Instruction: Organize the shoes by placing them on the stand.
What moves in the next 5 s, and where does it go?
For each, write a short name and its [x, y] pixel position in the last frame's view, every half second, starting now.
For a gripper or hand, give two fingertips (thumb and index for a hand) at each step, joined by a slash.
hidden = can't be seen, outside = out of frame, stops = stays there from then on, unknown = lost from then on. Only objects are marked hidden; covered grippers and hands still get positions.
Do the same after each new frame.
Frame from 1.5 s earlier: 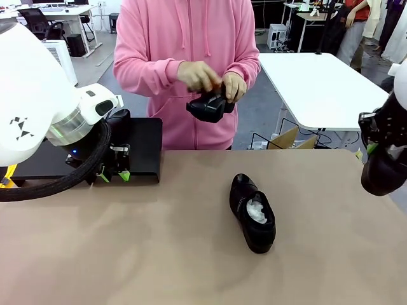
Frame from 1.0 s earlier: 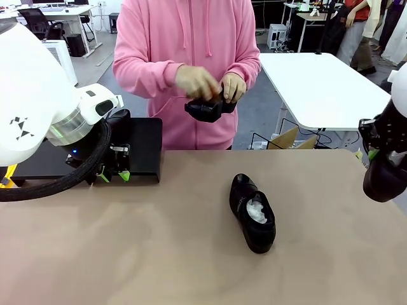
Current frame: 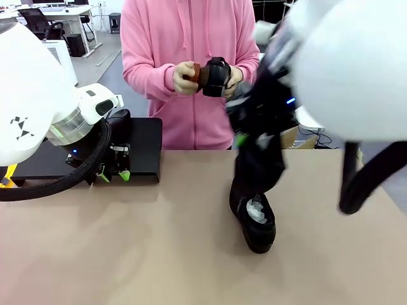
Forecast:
black leather shoe: [262, 149] [238, 182] [213, 214] [197, 234] [194, 237] stops
black leather shoe: [216, 77] [229, 75] [242, 74] [249, 73] [248, 74] [247, 75] [243, 78] [237, 87] [248, 85] [244, 83] [247, 81]
brown wooden shoe brush: [196, 75] [204, 71] [212, 67] [219, 65] [224, 65] [221, 67] [219, 67] [229, 66] [214, 89] [214, 80] [221, 77]
hand on the left: [193, 64]/[194, 75] [206, 60]/[205, 72] [218, 56]/[216, 68] [227, 54]/[224, 66] [232, 53]/[229, 66] [229, 57]/[225, 69] [229, 56]/[225, 64] [241, 50]/[236, 61] [223, 79]/[218, 90] [223, 71]/[219, 83] [224, 66]/[227, 78]
hand on the right: [229, 69]/[227, 86] [232, 71]/[233, 89] [235, 74]/[238, 91] [237, 75]/[242, 93] outside outside outside outside [249, 71]/[270, 88] [247, 71]/[260, 97] [237, 76]/[237, 97]
robot's left gripper: [127, 177]/[111, 178] [127, 177]/[111, 178] [127, 177]/[111, 178] [127, 177]/[111, 178] [127, 177]/[111, 178] [127, 177]/[111, 178] [127, 177]/[111, 178] [136, 187]/[119, 189] [173, 223]/[155, 228] [183, 247]/[165, 247] [185, 237]/[168, 236]
robot's right gripper: [242, 142]/[240, 141] [188, 205]/[185, 204] [185, 227]/[183, 226] [190, 234]/[181, 232] [196, 221]/[171, 215] [203, 218]/[168, 208] [203, 220]/[168, 209] [229, 200]/[194, 186] [323, 191]/[289, 168] [347, 192]/[314, 167] [342, 193]/[309, 168]

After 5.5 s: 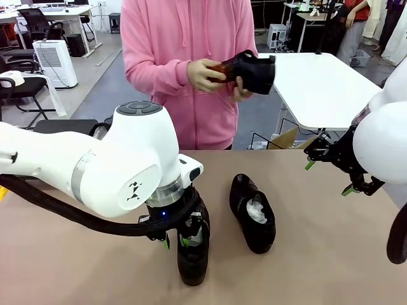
black leather shoe: [193, 238] [193, 238] [193, 235] [181, 215] [138, 170] [130, 140] [131, 134] [134, 137] [137, 139] stops
black leather shoe: [249, 72] [258, 72] [260, 76] [249, 88] [249, 91] [244, 90] [252, 80] [248, 77] [245, 75] [248, 85] [239, 92]
brown wooden shoe brush: [220, 73] [216, 73] [208, 78] [220, 85] [223, 87] [228, 76] [227, 73] [226, 72] [225, 70] [201, 75] [173, 86]
hand on the left: [221, 64]/[226, 78] [217, 64]/[221, 78] [211, 66]/[211, 74] [232, 70]/[228, 80] [234, 75]/[229, 85] [237, 65]/[234, 73] [228, 64]/[232, 71] [227, 62]/[233, 69] [227, 60]/[233, 68] [203, 66]/[207, 76] [174, 77]/[176, 90]
hand on the right: [240, 78]/[247, 94] [252, 76]/[265, 93] [261, 71]/[279, 94] [254, 70]/[272, 92] [252, 67]/[268, 90] [249, 70]/[260, 95] [244, 77]/[246, 97] [249, 74]/[249, 95] [253, 71]/[252, 92] [258, 68]/[258, 90] [243, 73]/[248, 94]
robot's left gripper: [187, 245]/[170, 246] [186, 248]/[175, 249] [181, 249]/[180, 249] [171, 229]/[170, 229] [117, 180]/[116, 180] [115, 151]/[113, 151] [120, 147]/[119, 147] [127, 145]/[126, 145] [131, 145]/[125, 146] [137, 138]/[116, 143] [138, 138]/[113, 144]

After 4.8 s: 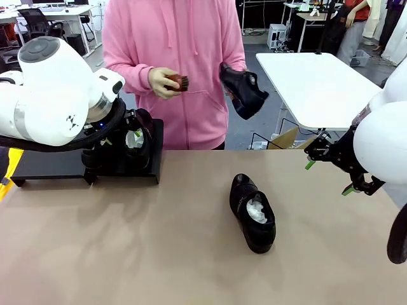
black leather shoe: [244, 91] [233, 93] [263, 127] [285, 178] [293, 209] [293, 213] stops
brown wooden shoe brush: [177, 83] [168, 91] [180, 94] [186, 98] [187, 102] [186, 103] [185, 103] [177, 102] [175, 102] [177, 98] [186, 97]
hand on the left: [177, 74]/[179, 86] [169, 82]/[172, 96] [182, 85]/[183, 100] [188, 89]/[185, 104] [189, 93]/[184, 108] [188, 95]/[184, 110] [188, 96]/[185, 112] [180, 95]/[181, 110] [173, 99]/[179, 113] [170, 104]/[184, 114] [179, 100]/[194, 111]
hand on the right: [247, 71]/[253, 92] [236, 76]/[240, 97] [259, 110]/[279, 124] [277, 159]/[305, 172] [287, 188]/[313, 201] [290, 191]/[314, 206] [275, 157]/[290, 160] [234, 144]/[240, 147] [227, 144]/[232, 148] [233, 147]/[240, 150] [238, 144]/[242, 149]
robot's left gripper: [138, 135]/[113, 141] [138, 139]/[113, 145] [140, 138]/[115, 144] [151, 119]/[123, 130] [147, 134]/[116, 150] stops
robot's right gripper: [343, 192]/[310, 167] [343, 192]/[310, 167] [343, 192]/[310, 167] [343, 192]/[310, 168] [356, 195]/[315, 173] [375, 214]/[325, 192] [376, 216]/[326, 194] [345, 200]/[299, 189] [316, 195]/[276, 192] [314, 198]/[275, 196] [291, 195]/[257, 195]

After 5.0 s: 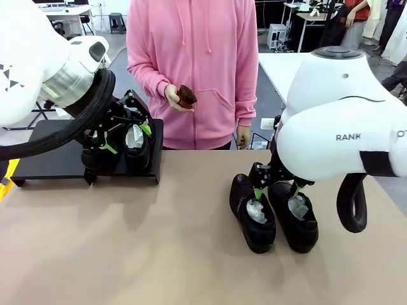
black leather shoe: [253, 213] [253, 213] [253, 213] [253, 213] [253, 213] [252, 211] [250, 200] [196, 212] [178, 227] [170, 234] [170, 234]
brown wooden shoe brush: [186, 97] [185, 95] [185, 97] [185, 99] [185, 101] [186, 102] [187, 102] [186, 104] stops
hand on the left: [179, 100]/[194, 111] [179, 97]/[191, 105] [180, 98]/[191, 108] [180, 99]/[191, 111] [180, 100]/[191, 114] [181, 101]/[192, 115] [182, 102]/[193, 116] [181, 104]/[192, 118] [181, 105]/[192, 119] stops
robot's right gripper: [291, 195]/[257, 195] [279, 201]/[258, 200] [274, 211]/[254, 210] [277, 214]/[257, 213] [274, 217]/[257, 216] [267, 218]/[265, 218] [263, 206]/[262, 206] [214, 217]/[212, 217] [184, 243]/[183, 243] [188, 232]/[173, 228] [201, 231]/[170, 221]

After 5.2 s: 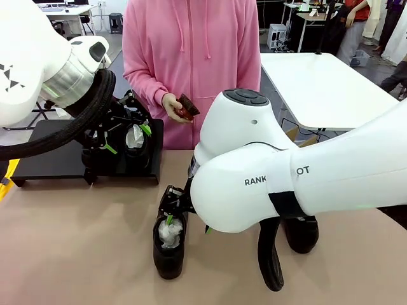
black leather shoe: [170, 234] [170, 234] [170, 234] [170, 234] [170, 234] [170, 234] [170, 234] [170, 234] [173, 234] [162, 211] [141, 171]
robot's left gripper: [148, 132]/[118, 148] [148, 132]/[118, 148] [150, 134]/[119, 150] [192, 167]/[157, 181] [199, 202]/[164, 211] [208, 219]/[174, 226] [211, 230]/[178, 235] [208, 237]/[179, 241] [195, 246]/[185, 247] [191, 246]/[190, 246] [166, 196]/[165, 196]
robot's right gripper: [205, 231]/[170, 220] [204, 233]/[170, 223] [205, 233]/[171, 222] [259, 202]/[229, 182] [272, 199]/[242, 177] stops

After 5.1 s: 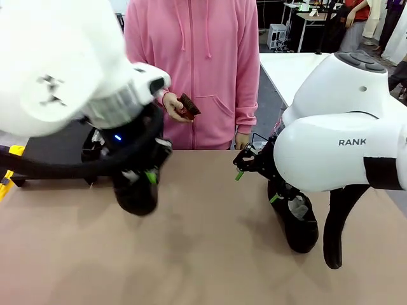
black leather shoe: [137, 163] [75, 134] [27, 119] [29, 122] [29, 121] [27, 118] [32, 123] [35, 126] [35, 131] [38, 133] [43, 140]
robot's left gripper: [153, 181]/[152, 181] [75, 148]/[73, 148] [34, 137]/[32, 137] [42, 140]/[40, 140] [45, 139]/[44, 139] [32, 137]/[31, 136] [36, 145]/[35, 145] [35, 141]/[34, 141] [39, 148]/[38, 148] [42, 147]/[41, 147] [49, 149]/[38, 148]

